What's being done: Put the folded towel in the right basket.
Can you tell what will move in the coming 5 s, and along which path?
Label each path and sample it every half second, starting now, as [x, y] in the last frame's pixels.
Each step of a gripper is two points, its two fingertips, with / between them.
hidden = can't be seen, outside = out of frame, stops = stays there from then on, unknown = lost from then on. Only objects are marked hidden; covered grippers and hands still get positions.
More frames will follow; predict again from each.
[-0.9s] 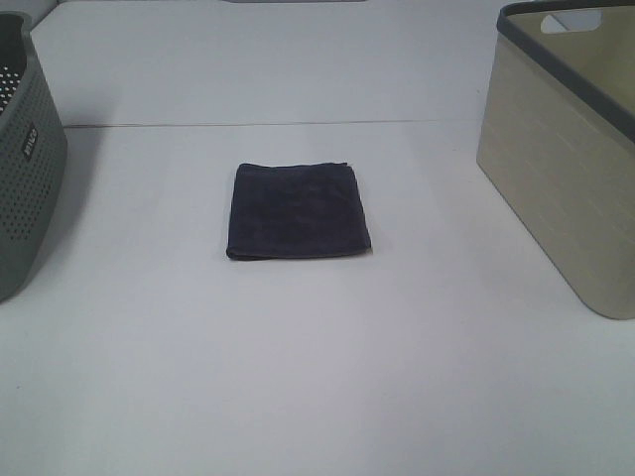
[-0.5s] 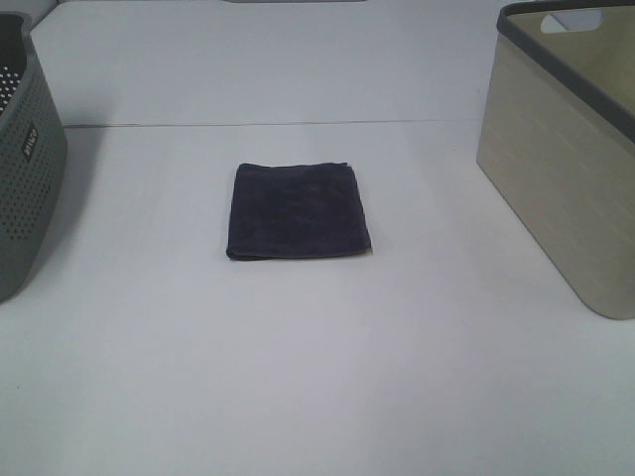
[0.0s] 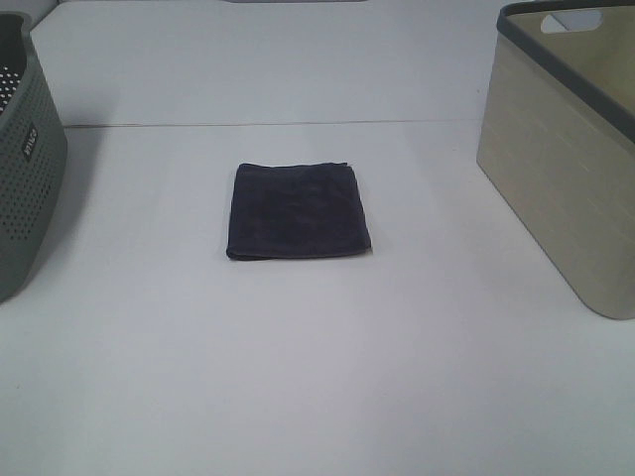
black robot gripper: outside outside outside outside outside outside outside outside [340, 137]/[419, 167] [317, 189]/[386, 211] [306, 191]/[369, 213]

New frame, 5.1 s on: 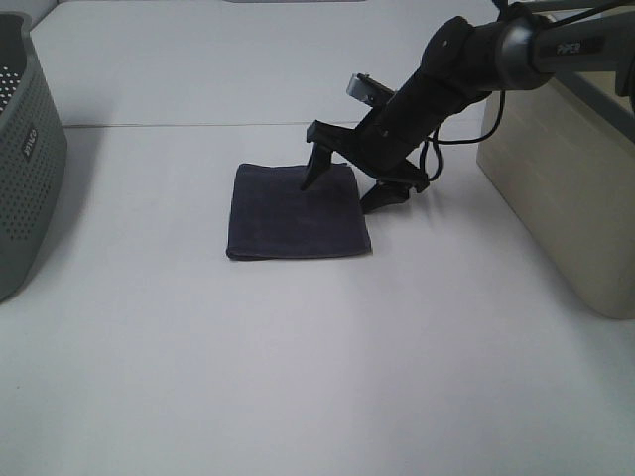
dark folded towel: [299, 211] [247, 216] [337, 111] [548, 32] hidden hidden hidden hidden hidden hidden hidden
black robot gripper: [303, 189]/[364, 211] [276, 215]/[294, 221] [331, 85]/[337, 89] outside outside outside outside outside outside outside outside

